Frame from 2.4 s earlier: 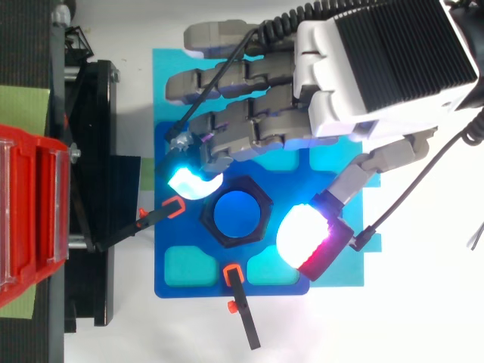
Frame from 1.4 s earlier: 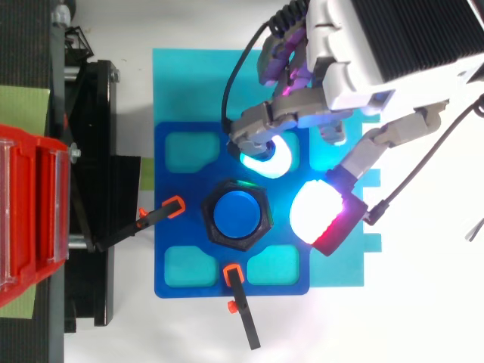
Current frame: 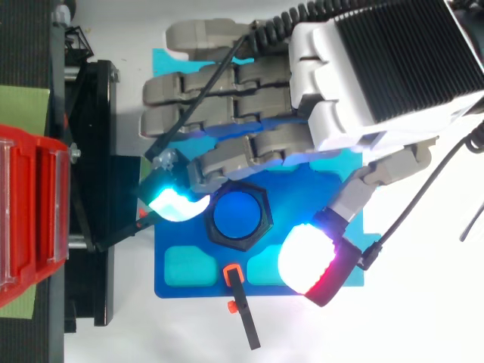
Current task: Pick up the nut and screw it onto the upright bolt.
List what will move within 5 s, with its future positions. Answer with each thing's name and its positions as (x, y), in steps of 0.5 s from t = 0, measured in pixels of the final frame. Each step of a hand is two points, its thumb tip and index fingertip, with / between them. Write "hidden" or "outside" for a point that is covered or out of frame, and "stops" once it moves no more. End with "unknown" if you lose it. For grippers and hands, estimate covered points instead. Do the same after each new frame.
five-fingered robot hand: (301, 271)/(175, 207) (282, 258)/(174, 202) (275, 254)/(173, 200) (276, 257)/(188, 200) (285, 245)/(219, 180) (293, 223)/(246, 160) (296, 220)/(218, 157) (289, 238)/(176, 185) (289, 242)/(174, 190) (290, 241)/(184, 189) (294, 236)/(201, 183)

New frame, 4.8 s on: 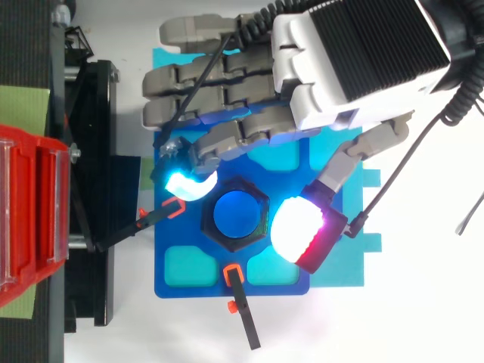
five-fingered robot hand: (291, 240)/(189, 188) (297, 229)/(220, 175) (304, 218)/(250, 161) (303, 225)/(214, 160) (299, 243)/(176, 179) (294, 258)/(177, 201) (293, 266)/(181, 211) (294, 257)/(206, 197) (297, 244)/(236, 178) (298, 237)/(230, 169) (297, 237)/(169, 177)

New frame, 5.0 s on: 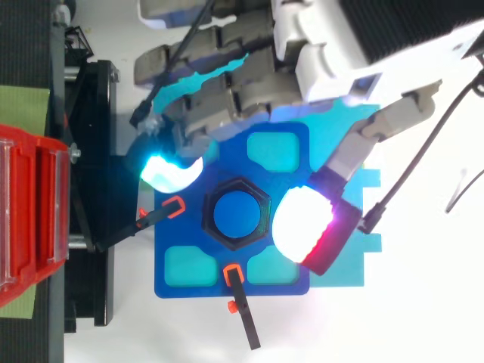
five-fingered robot hand: (297, 237)/(169, 177) (288, 247)/(172, 197) (282, 252)/(179, 207) (286, 243)/(194, 193) (294, 221)/(223, 169) (299, 211)/(226, 158) (299, 221)/(185, 168) (297, 232)/(170, 181) (295, 244)/(172, 197) (285, 252)/(167, 208) (284, 258)/(175, 212)

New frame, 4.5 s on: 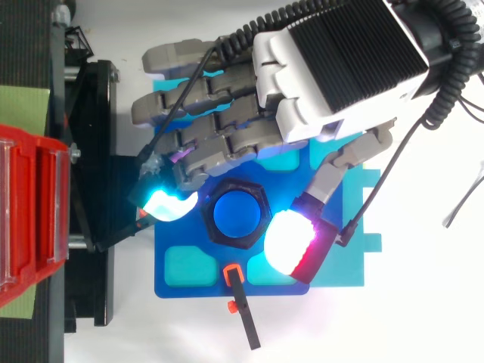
five-fingered robot hand: (285, 252)/(167, 208) (284, 258)/(175, 212) (285, 257)/(181, 211) (290, 248)/(187, 203) (295, 245)/(190, 197) (295, 244)/(191, 195) (296, 242)/(191, 191) (297, 239)/(195, 187) (298, 238)/(198, 184) (298, 239)/(201, 182) (295, 235)/(204, 182)

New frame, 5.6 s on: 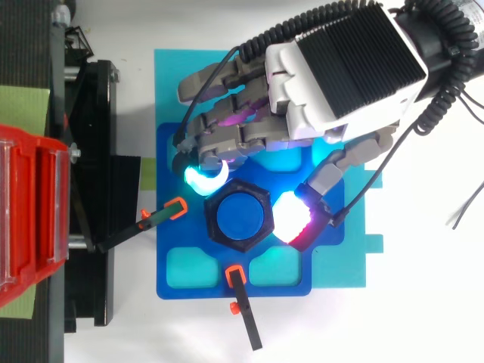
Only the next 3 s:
five-fingered robot hand: (287, 225)/(206, 182) (288, 228)/(205, 184) (291, 234)/(197, 188) (292, 230)/(183, 188) (301, 205)/(181, 166) (355, 186)/(223, 137) (447, 183)/(322, 123)

